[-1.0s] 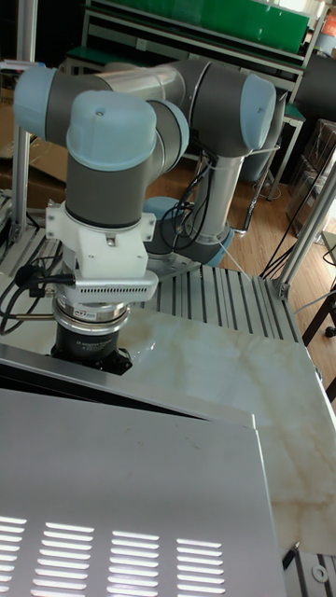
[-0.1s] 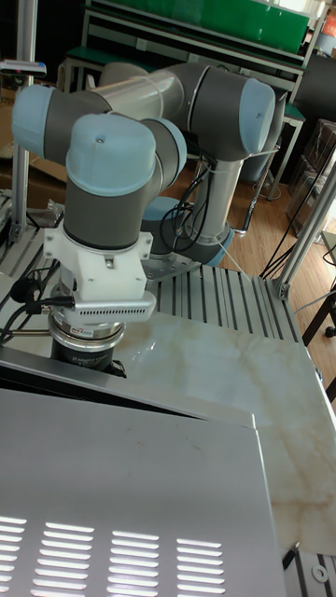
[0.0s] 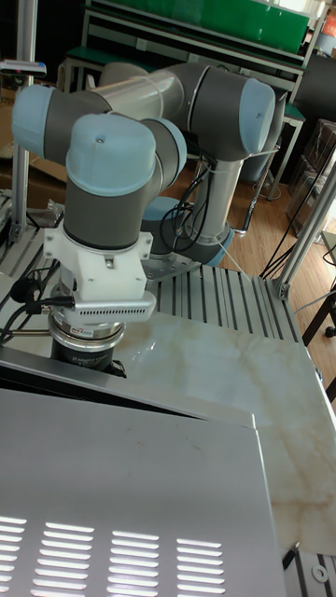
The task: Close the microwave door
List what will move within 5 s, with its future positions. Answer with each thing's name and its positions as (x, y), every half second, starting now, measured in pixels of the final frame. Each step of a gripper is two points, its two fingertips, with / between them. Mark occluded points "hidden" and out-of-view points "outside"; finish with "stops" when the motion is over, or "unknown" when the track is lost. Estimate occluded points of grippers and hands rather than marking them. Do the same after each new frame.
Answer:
silver microwave door: (120, 388) (120, 391) (121, 393) (121, 395) (122, 396) (123, 398) stops
black two-finger gripper: (71, 417)/(76, 418) (70, 420)/(75, 420) (69, 423)/(74, 423) (68, 425)/(73, 426) (68, 428)/(73, 428) (67, 430)/(72, 431) (66, 431)/(72, 431) (65, 431)/(71, 432) stops

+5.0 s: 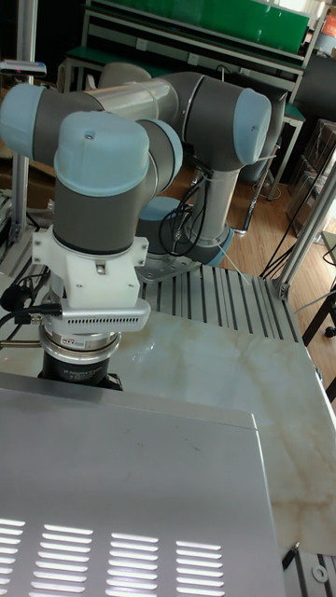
black two-finger gripper: (64, 432)/(69, 432) (63, 429)/(69, 429) (63, 426)/(68, 426) (64, 422)/(69, 422) (68, 413)/(73, 413) (72, 404)/(77, 404) (86, 387)/(92, 387) (101, 368)/(107, 369) (107, 354)/(113, 354) (113, 339)/(119, 339) (121, 323)/(127, 323)

